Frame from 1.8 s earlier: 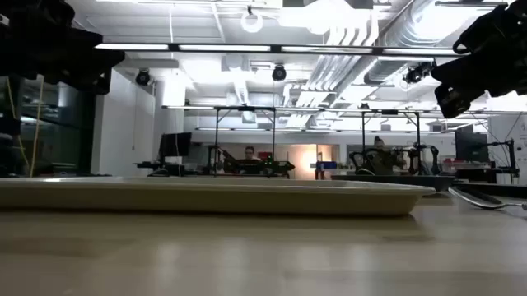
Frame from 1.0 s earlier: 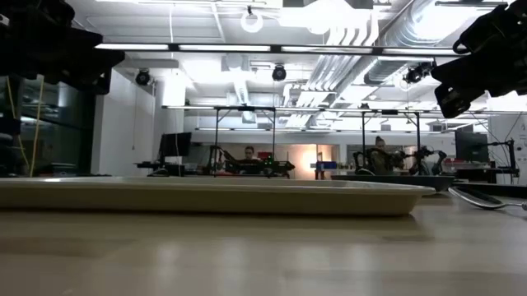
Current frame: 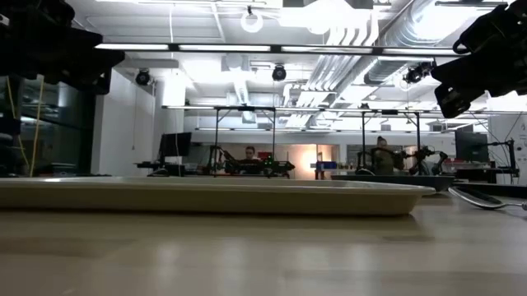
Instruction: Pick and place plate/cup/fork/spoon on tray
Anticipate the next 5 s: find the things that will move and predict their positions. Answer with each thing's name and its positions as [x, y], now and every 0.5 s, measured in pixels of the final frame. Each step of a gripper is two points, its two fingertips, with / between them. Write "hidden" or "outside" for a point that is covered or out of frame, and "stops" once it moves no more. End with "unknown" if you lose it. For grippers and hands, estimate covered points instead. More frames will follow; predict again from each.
robot's left gripper: [124, 49]/[105, 35] [124, 49]/[105, 35] [124, 49]/[105, 35] [127, 46]/[110, 34] [140, 53]/[132, 53] outside [149, 20]/[160, 13] [113, 100]/[128, 96] [88, 155]/[108, 152] [89, 177]/[108, 175] [96, 180]/[99, 179]

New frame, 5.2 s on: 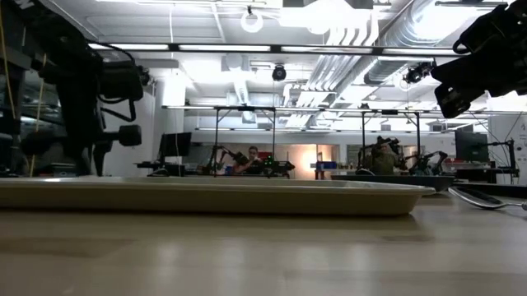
fork with wooden handle: hidden [131, 131] [94, 143] [83, 172] [89, 183] stops
robot's left gripper: [103, 170]/[104, 170] [144, 123]/[144, 123] [112, 142]/[112, 142] [101, 169]/[101, 169] [98, 184]/[100, 184] [78, 181]/[99, 182] [107, 131]/[127, 125] outside outside outside outside
robot's right gripper: [432, 75]/[432, 75] [432, 75]/[432, 75] [432, 75]/[432, 75] [432, 75]/[432, 75] [432, 75]/[432, 75] [432, 75]/[432, 75] [432, 75]/[432, 75] [413, 55]/[413, 55] [414, 8]/[414, 9] [414, 78]/[425, 94] [468, 184]/[491, 192]

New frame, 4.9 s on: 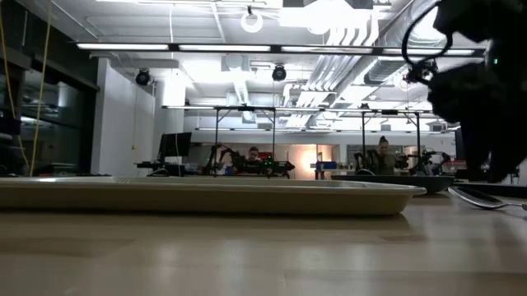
spoon with wooden handle: [502, 201] [501, 202] [487, 155] [382, 41] hidden hidden hidden hidden hidden [153, 0] [156, 1]
robot's right gripper: [471, 172]/[493, 183] [463, 205]/[481, 210] [445, 153]/[445, 153] [325, 28]/[325, 28] outside outside outside outside outside outside/[318, 16] outside

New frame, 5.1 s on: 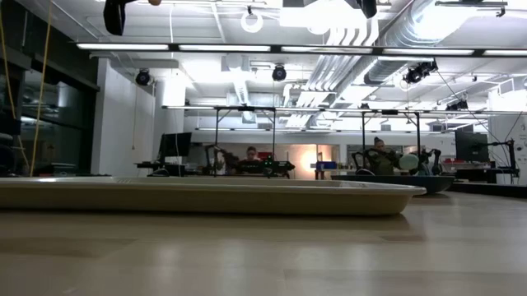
cream rectangular tray: [193, 196] [193, 196] [193, 196] [193, 196] [193, 196] [196, 196] [198, 196] [202, 196] [210, 196] [217, 196] [218, 196]
fork with wooden handle: [92, 185] [92, 185] [92, 185] [92, 185] [92, 185] [95, 185] [98, 185] [103, 185] [111, 185] [118, 185] [119, 185]
spoon with wooden handle: [156, 1] [161, 25] [139, 81] [109, 134] [95, 166] [89, 177] [82, 177] [89, 179] [104, 181] [121, 180] hidden
robot's left gripper: outside [169, 6]/[169, 6] [142, 86]/[142, 86] [107, 141]/[107, 141] [99, 165]/[99, 165] [95, 180]/[95, 180] [97, 180]/[104, 173] [105, 180]/[117, 167] [115, 176]/[133, 156] [125, 174]/[143, 155] [128, 176]/[146, 158]
robot's right gripper: outside outside outside/[315, 5] stops

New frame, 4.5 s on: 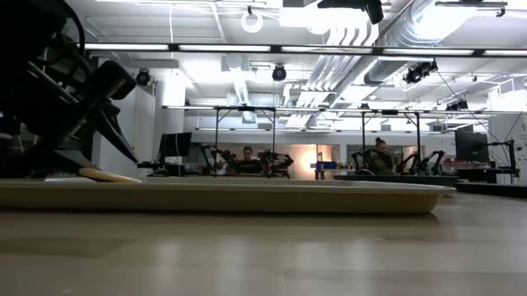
cream rectangular tray: [217, 196] [218, 196] [219, 196] [221, 196] [223, 196] [234, 196] stops
fork with wooden handle: [118, 185] [119, 185] [120, 184] [121, 184] [124, 184] [135, 184] stops
robot's left gripper: [125, 174]/[143, 155] [128, 176]/[146, 158] [123, 182]/[140, 164] [129, 182]/[146, 165] [137, 175]/[153, 157] [176, 108]/[184, 86] outside outside outside stops
robot's right gripper: outside/[316, 7] outside/[316, 7] outside/[316, 8] outside/[316, 8] outside/[316, 8] outside/[314, 3] outside outside outside outside/[326, 9] [405, 131]/[415, 130]

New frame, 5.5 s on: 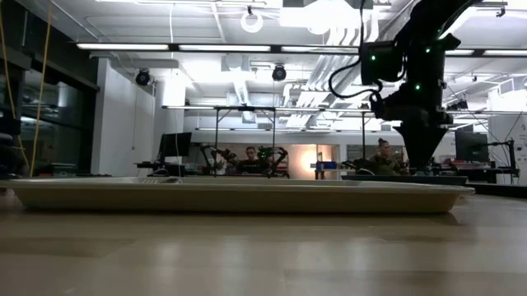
dark round plate: [404, 184] [406, 182] [409, 176] [418, 148] [355, 84] [293, 71] [274, 123] [272, 151] [269, 160] [265, 173] [263, 181]
robot's right gripper: [414, 167]/[422, 165] [420, 194]/[424, 189] [420, 185]/[420, 184] [411, 146]/[411, 146] [348, 69]/[348, 69] [301, 55]/[301, 55] [326, 113]/[326, 113] [326, 147]/[326, 147] [318, 148]/[314, 147] [314, 147]/[307, 147] [307, 146]/[293, 146]

